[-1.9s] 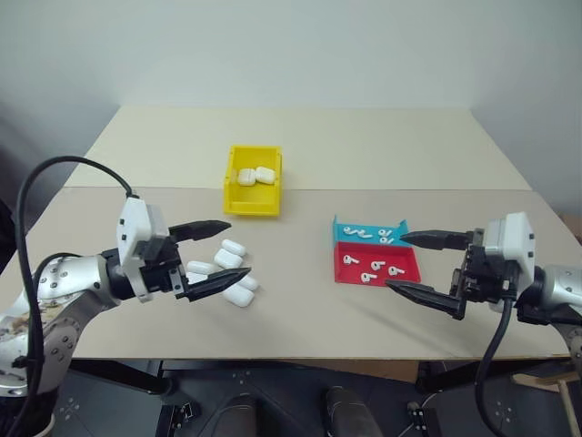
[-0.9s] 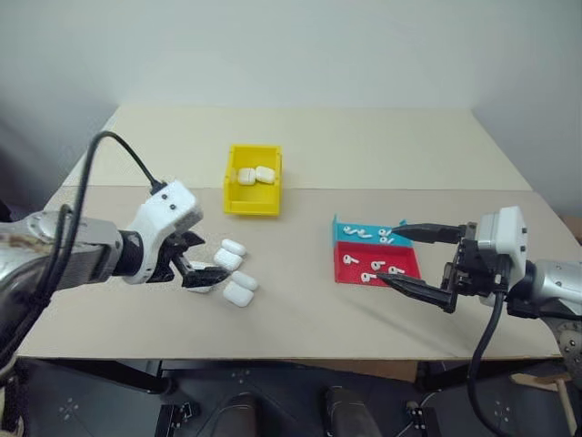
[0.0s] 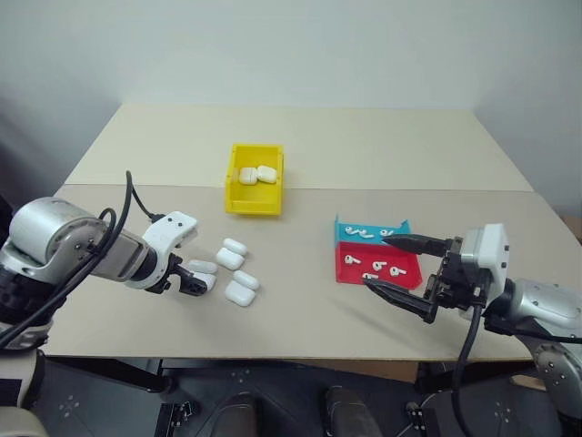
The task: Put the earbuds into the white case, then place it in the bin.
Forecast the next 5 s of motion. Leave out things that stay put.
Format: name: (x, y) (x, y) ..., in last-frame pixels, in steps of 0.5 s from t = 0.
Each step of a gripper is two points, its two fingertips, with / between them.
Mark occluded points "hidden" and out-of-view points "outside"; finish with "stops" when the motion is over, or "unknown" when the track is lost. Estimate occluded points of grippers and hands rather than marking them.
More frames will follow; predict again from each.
white earbud case: (200, 276) (200, 276) (200, 276) (199, 261) (213, 199) (287, 194) (296, 214) (297, 226) (291, 241) stops
left gripper: (186, 265)/(207, 289) (190, 274)/(216, 290) (190, 277)/(217, 290) (188, 263)/(212, 275) (207, 202)/(234, 219) (286, 188)/(305, 220) (295, 205)/(312, 246) (294, 215)/(313, 259) (289, 230)/(306, 274) stops
right gripper: (382, 239)/(363, 280) (379, 241)/(358, 282) (377, 241)/(355, 283) (377, 241)/(354, 282) (375, 231)/(353, 271) (376, 217)/(353, 256) (376, 227)/(358, 268) (374, 249)/(368, 279) (373, 263)/(369, 284) (370, 271)/(367, 285) (367, 263)/(366, 273)

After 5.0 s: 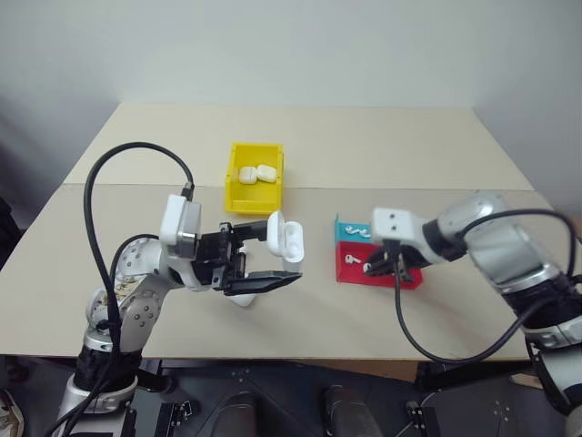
white earbud case: (287, 241) (299, 225) (305, 218) (305, 218) (300, 216) (281, 217) (271, 221) (264, 222) (264, 222) (280, 205) (303, 190)
white earbud: (368, 268) (357, 152) (310, 187) (307, 197) (303, 204) (284, 206) (273, 209) (266, 209) (266, 209) (282, 192) (306, 178)
white earbud: (366, 234) (366, 234) (366, 234) hidden (365, 234) (361, 232) (361, 232) (361, 232) (361, 232) (356, 184) (342, 137)
left gripper: (286, 229)/(303, 274) (297, 214)/(315, 259) (302, 208)/(319, 253) (302, 208)/(319, 252) (298, 206)/(316, 249) (279, 209)/(297, 249) (268, 212)/(289, 251) (261, 213)/(283, 251) (261, 213)/(284, 252) (277, 198)/(299, 236) (300, 186)/(320, 222)
right gripper: (367, 263)/(366, 273) (355, 142)/(350, 152) (307, 178)/(301, 188) (304, 182)/(297, 198) (322, 169)/(312, 199) (359, 184)/(354, 204) (360, 210)/(357, 224) (360, 226)/(358, 237) (360, 228)/(358, 237) (355, 179)/(351, 188) (341, 130)/(336, 139)

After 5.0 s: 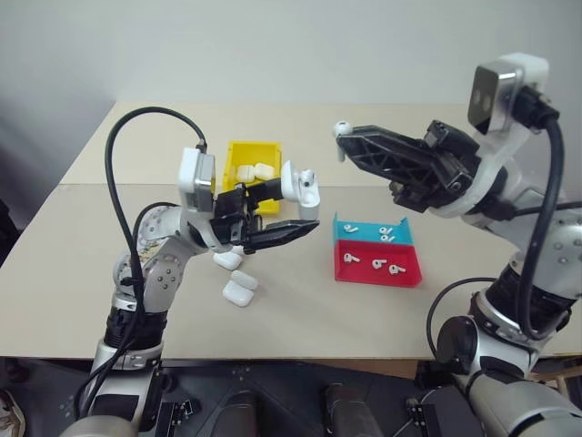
white earbud case: (303, 190) (305, 189) (305, 189) (305, 187) (321, 198) (324, 203) (318, 192) (272, 141) (257, 150) (256, 171) (256, 187)
white earbud: (306, 178) hidden (308, 176) (309, 173) (323, 187) hidden hidden hidden hidden hidden hidden
white earbud: (342, 137) (312, 180) (311, 188) (311, 188) (327, 198) hidden hidden hidden hidden hidden hidden
left gripper: (300, 186)/(320, 222) (303, 184)/(323, 221) (303, 184)/(322, 221) (303, 182)/(322, 218) (319, 192)/(334, 227) (321, 196)/(337, 229) (316, 184)/(332, 217) (259, 143)/(290, 154) (244, 156)/(270, 160) (240, 177)/(265, 193) (228, 202)/(252, 235)
right gripper: (341, 130)/(336, 139) (311, 172)/(305, 184) (306, 174)/(299, 194) (324, 179)/(309, 218) (327, 127)/(323, 136) (289, 187)/(286, 193) (332, 156)/(330, 160) (345, 186)/(343, 190) (354, 185)/(352, 189) (351, 199)/(349, 203) (346, 223)/(344, 227)

